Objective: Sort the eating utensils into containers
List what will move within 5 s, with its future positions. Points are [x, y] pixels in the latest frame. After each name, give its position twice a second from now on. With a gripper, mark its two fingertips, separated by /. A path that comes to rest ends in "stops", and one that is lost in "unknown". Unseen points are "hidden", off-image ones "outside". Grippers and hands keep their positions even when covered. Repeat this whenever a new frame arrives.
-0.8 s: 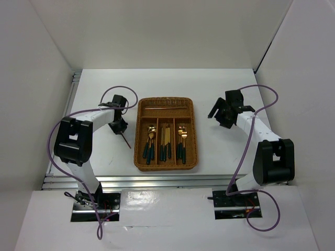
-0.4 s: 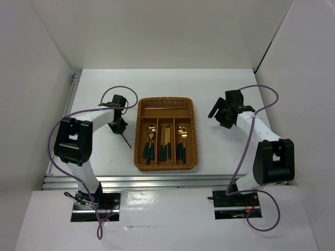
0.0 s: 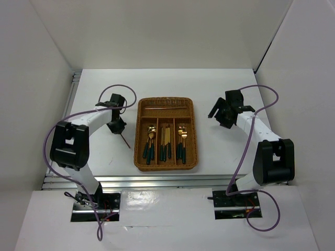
copper chopstick: [119, 131] [122, 112] [145, 108] [162, 110] [166, 112] stops
robot's left gripper: [118, 133]/[120, 132] [118, 109]/[119, 108] [144, 107]/[145, 105] [164, 107]/[164, 105] [168, 114]/[169, 109] [161, 116]/[166, 102] [143, 93]/[157, 83] [128, 111]/[145, 108] [118, 122]/[135, 119] [114, 132]/[131, 129] [112, 135]/[128, 131]
robot's right gripper: [209, 116]/[221, 124] [210, 116]/[222, 124] [213, 116]/[224, 124] [211, 120]/[223, 127] [210, 120]/[222, 127] [210, 122]/[221, 129] [207, 117]/[222, 125] [209, 105]/[224, 111] [211, 104]/[226, 109] [209, 111]/[224, 116] [208, 115]/[223, 120]

